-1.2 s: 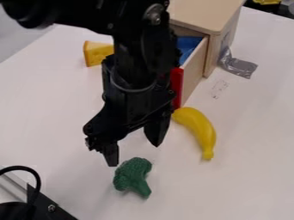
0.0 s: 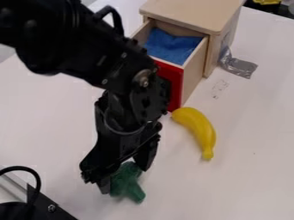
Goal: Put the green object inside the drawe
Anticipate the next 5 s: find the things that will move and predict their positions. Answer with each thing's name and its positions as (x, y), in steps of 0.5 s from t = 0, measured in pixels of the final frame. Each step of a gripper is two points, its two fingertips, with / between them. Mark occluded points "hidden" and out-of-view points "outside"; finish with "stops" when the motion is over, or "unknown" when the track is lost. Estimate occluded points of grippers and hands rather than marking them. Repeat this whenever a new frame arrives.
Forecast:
green toy broccoli: (126, 181) (121, 183) (115, 184) (117, 173) (151, 111) (181, 54) (198, 18) (181, 26) (172, 39) (163, 53) (161, 56)
black robot gripper: (106, 192)/(145, 169) (100, 195)/(138, 170) (94, 198)/(132, 171) (96, 188)/(134, 160) (128, 125)/(167, 96) (159, 67)/(197, 39) (181, 25)/(213, 3) (163, 30)/(192, 11) (158, 29)/(185, 9) (153, 29)/(177, 8) (145, 26)/(175, 10)

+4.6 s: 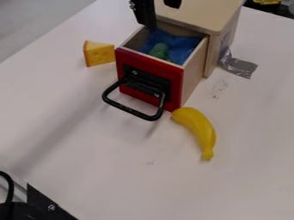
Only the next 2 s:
black robot gripper: (152, 28)/(176, 7) (143, 25)/(175, 11) (134, 21)/(174, 14) (131, 21)/(174, 17) (131, 22)/(174, 17)

